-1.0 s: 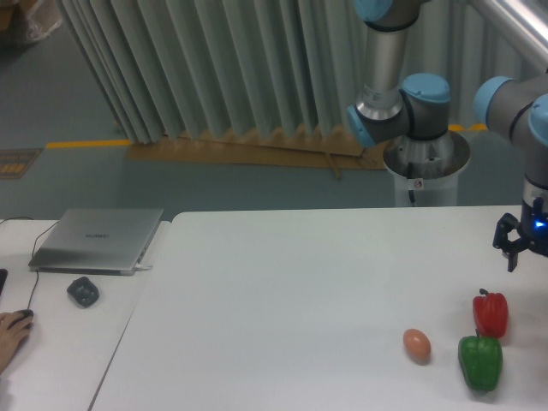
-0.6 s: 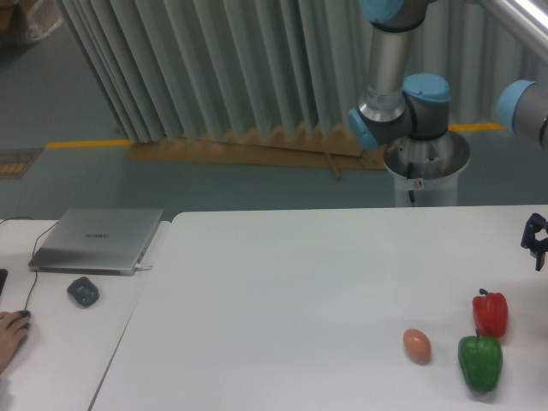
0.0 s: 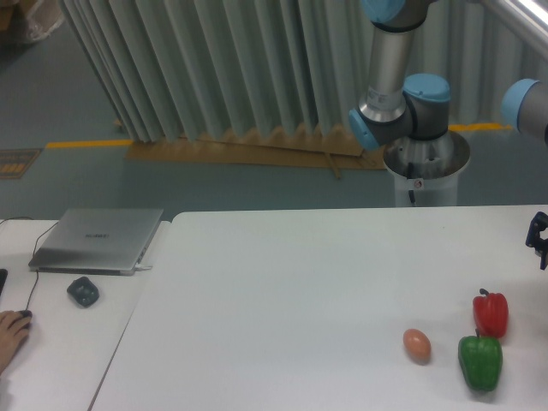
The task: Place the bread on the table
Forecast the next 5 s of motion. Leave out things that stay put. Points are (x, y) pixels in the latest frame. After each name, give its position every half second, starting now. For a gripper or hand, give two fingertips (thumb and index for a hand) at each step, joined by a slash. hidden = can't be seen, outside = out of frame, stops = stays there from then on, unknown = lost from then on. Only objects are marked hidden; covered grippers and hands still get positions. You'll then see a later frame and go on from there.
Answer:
human hand: (2, 316)/(18, 313) (2, 317)/(18, 313) (4, 313)/(21, 312) (0, 308)/(6, 302) (0, 305)/(6, 296) (0, 305)/(8, 297) (0, 306)/(10, 298) (0, 306)/(11, 299) (0, 306)/(9, 299) stops

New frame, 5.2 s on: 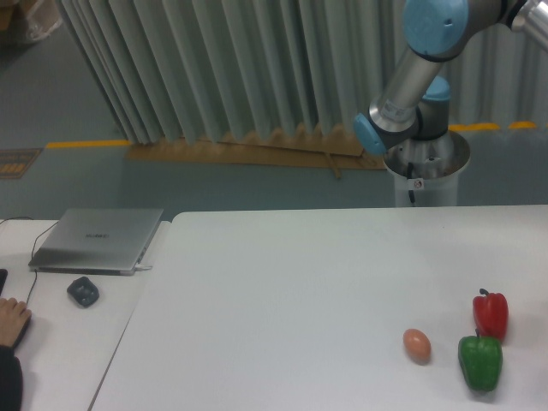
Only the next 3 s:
gripper: outside outside outside outside (507, 267)/(497, 262) (447, 296)/(437, 291) (467, 299)/(421, 278)

